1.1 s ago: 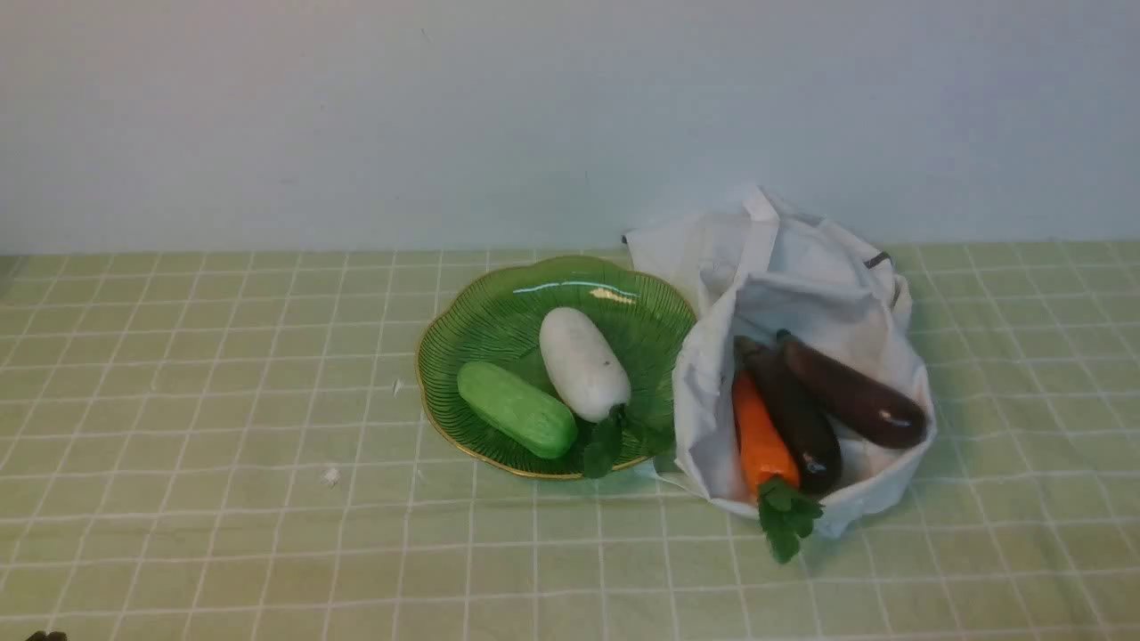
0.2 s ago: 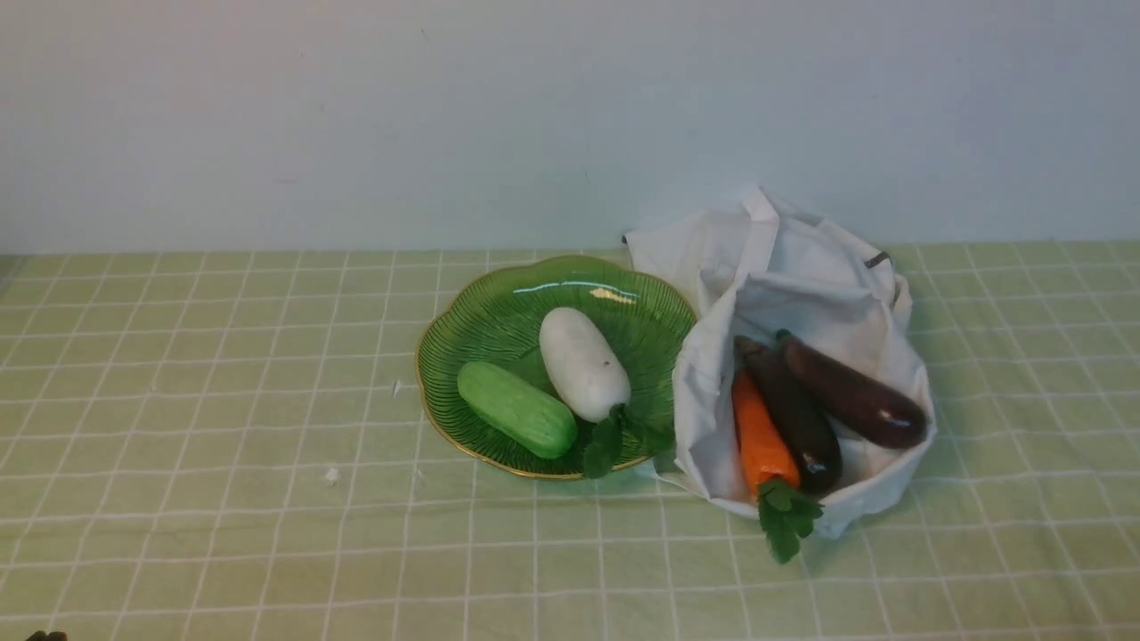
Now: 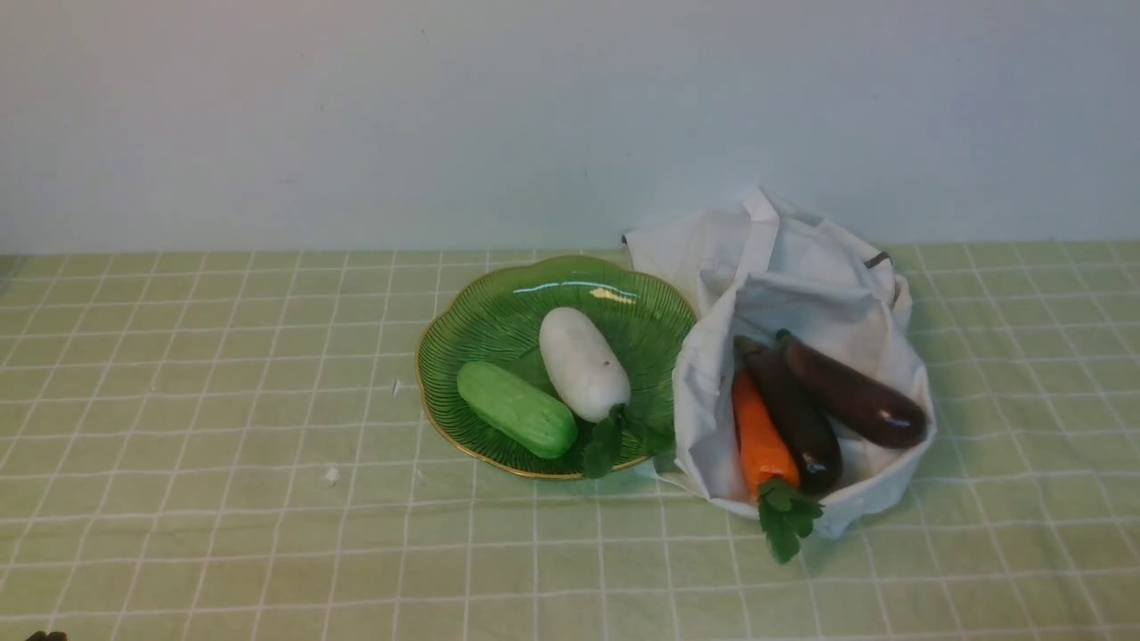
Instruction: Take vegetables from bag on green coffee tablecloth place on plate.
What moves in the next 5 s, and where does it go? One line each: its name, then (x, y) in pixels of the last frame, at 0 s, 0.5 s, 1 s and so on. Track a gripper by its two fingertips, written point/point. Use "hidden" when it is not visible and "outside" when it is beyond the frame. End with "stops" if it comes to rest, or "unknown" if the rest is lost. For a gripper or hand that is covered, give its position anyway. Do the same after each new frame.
purple eggplant: (855, 394) (855, 394) (855, 394) (855, 394) (855, 395) (855, 396) (855, 397) (858, 397) (865, 395) (746, 330) (633, 278)
robot's right gripper: outside outside outside outside outside (864, 382)/(884, 379) (814, 379)/(865, 362) (829, 408)/(866, 392) (845, 407)/(877, 392) (812, 288)/(849, 282) (627, 278)/(659, 267)

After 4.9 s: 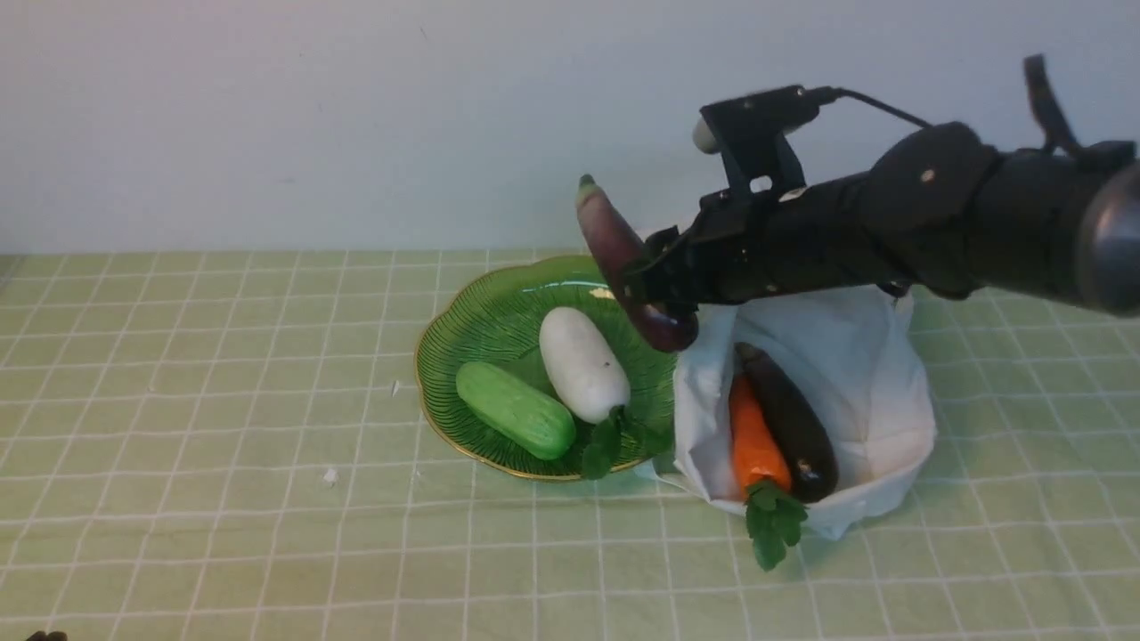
purple eggplant: (634, 269) (627, 337) (618, 351) stops
white radish with green leaves: (588, 370) (579, 372) (565, 376) stops
robot's right gripper: (629, 276)/(662, 265) (612, 306)/(656, 291) (630, 240)/(683, 213) (983, 41)/(985, 40) outside outside outside outside outside outside outside

